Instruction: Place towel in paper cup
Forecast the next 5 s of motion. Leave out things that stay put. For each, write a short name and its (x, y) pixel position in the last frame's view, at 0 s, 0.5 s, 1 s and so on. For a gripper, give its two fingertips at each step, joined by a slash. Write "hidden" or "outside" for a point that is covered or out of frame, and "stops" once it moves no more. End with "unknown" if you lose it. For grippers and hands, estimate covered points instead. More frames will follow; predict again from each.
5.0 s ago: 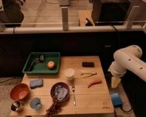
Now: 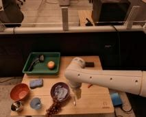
robot's right gripper: (78, 97)/(69, 82) (75, 98)/(67, 83) (72, 97)/(65, 85) (69, 97)/(64, 87) (68, 98)/(63, 88) (66, 97)/(62, 89) (64, 95)/(62, 91) (62, 96)/(60, 91) (60, 95)/(59, 94) (59, 97)/(57, 94) (63, 100)/(58, 87)

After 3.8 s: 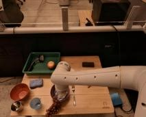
robot's right gripper: (61, 96)/(60, 92) (59, 96)/(58, 95) (62, 99)/(58, 90) (64, 100)/(57, 85) (63, 98)/(57, 84) (61, 96)/(56, 85) (61, 96)/(56, 85) (62, 97)/(56, 86) (61, 97)/(57, 88) (61, 97)/(57, 88) (59, 94)/(58, 92)

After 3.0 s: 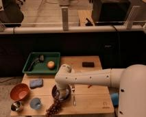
blue-grey towel: (62, 93) (62, 94) (62, 94) (62, 94) (61, 93) (61, 92) (60, 90) (60, 89) (60, 88) (59, 87) (59, 86)
robot's right gripper: (61, 96)/(56, 85) (62, 97)/(56, 86) (61, 97)/(57, 88) (61, 97)/(57, 88) (59, 94)/(58, 92) (59, 92)/(58, 91) (58, 90)/(58, 89) (58, 87)/(57, 87) (58, 85)/(57, 84) (58, 83)/(57, 81) (58, 84)/(55, 78)

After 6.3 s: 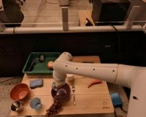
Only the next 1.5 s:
blue-grey towel: (58, 84) (58, 83) (60, 79) (61, 77)
robot's right gripper: (55, 84)/(55, 83) (55, 83)/(55, 82) (59, 79)/(58, 78) (60, 77)/(59, 76)

